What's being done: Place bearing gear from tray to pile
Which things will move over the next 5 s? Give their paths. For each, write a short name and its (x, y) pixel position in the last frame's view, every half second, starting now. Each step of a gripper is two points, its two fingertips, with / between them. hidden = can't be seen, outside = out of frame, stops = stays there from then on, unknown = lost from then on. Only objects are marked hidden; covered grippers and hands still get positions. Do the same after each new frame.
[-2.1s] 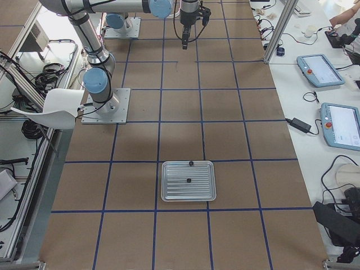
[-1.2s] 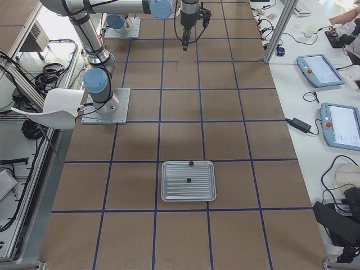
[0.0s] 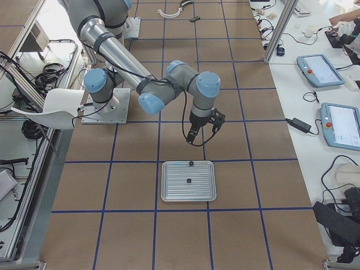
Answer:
small black bearing gear: (189, 181) (189, 181) (189, 181) hidden hidden hidden (193, 168) (203, 121) (207, 86) (196, 73) (185, 60)
robot's right gripper: (197, 130)/(190, 144) (193, 162)/(186, 178) (190, 173)/(183, 188) (191, 175)/(185, 189) (193, 175)/(186, 187) (191, 179)/(189, 183) (200, 166)/(198, 170) (213, 117)/(213, 120) (206, 78)/(205, 81) (193, 59)/(192, 62) (186, 55)/(185, 58)

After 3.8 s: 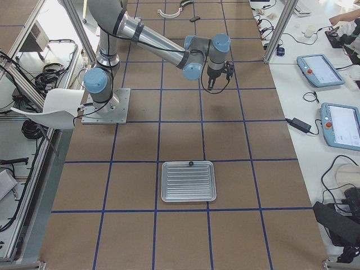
small black bearing gear: (210, 89) (199, 77) (188, 64) hidden hidden hidden hidden (183, 58) hidden hidden hidden
robot's left gripper: outside outside outside outside outside outside (184, 4)/(186, 11) (180, 34)/(182, 42) (180, 50)/(181, 58) (181, 56)/(182, 63) (182, 58)/(182, 63)
robot's right gripper: (210, 87)/(209, 90) (196, 63)/(195, 65) (188, 56)/(187, 59) (183, 55)/(182, 58) (194, 49)/(191, 59) (205, 61)/(204, 73) (210, 83)/(215, 96) (200, 116)/(209, 129) (193, 140)/(207, 153) (190, 153)/(206, 163) (186, 157)/(201, 165)

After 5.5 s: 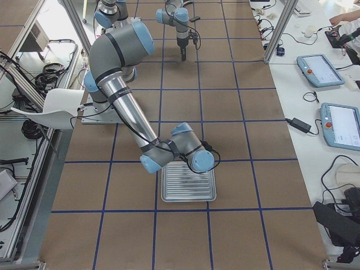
small black bearing gear: hidden hidden hidden hidden hidden (219, 128) (220, 110) (223, 79) hidden hidden hidden
robot's left gripper: (183, 58)/(183, 62) (185, 56)/(185, 58) (190, 44)/(191, 47) (191, 34)/(191, 36) (189, 24)/(189, 26) (186, 14)/(186, 15) (185, 13)/(185, 15) (186, 8)/(185, 13) (189, 3)/(189, 9) outside/(194, 2) outside
robot's right gripper: (183, 158)/(198, 166) (183, 159)/(196, 165) (184, 161)/(192, 165) (184, 163)/(188, 165) (185, 156)/(189, 158) (198, 130)/(201, 133) (210, 97)/(212, 100) (212, 72)/(213, 76) (200, 59)/(201, 62) (187, 52)/(187, 55) (188, 49)/(190, 57)

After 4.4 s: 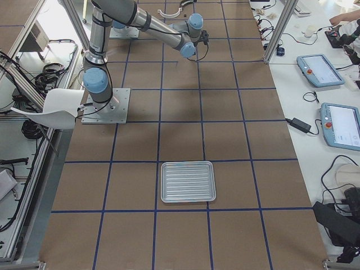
robot's left gripper: outside/(194, 4) outside outside outside/(194, 6) (190, 26)/(194, 33) (188, 44)/(191, 52) (189, 52)/(190, 59) (188, 53)/(189, 61) (188, 56)/(189, 60) (190, 53)/(190, 55) (193, 28)/(193, 30)
robot's right gripper: (189, 52)/(190, 55) (187, 51)/(188, 56) (197, 49)/(198, 62) (204, 55)/(203, 67) (201, 51)/(200, 63) (198, 51)/(196, 62) (196, 46)/(194, 57) (189, 42)/(187, 53) (183, 40)/(181, 51) stops

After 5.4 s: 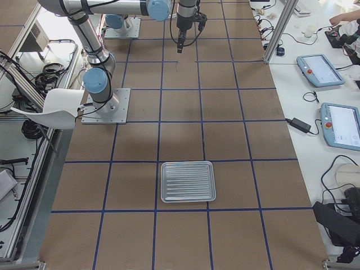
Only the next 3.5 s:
robot's left gripper: (194, 7)/(194, 9) outside (190, 8)/(189, 9) (187, 10)/(186, 12) (187, 6)/(186, 11) outside/(190, 2) outside outside

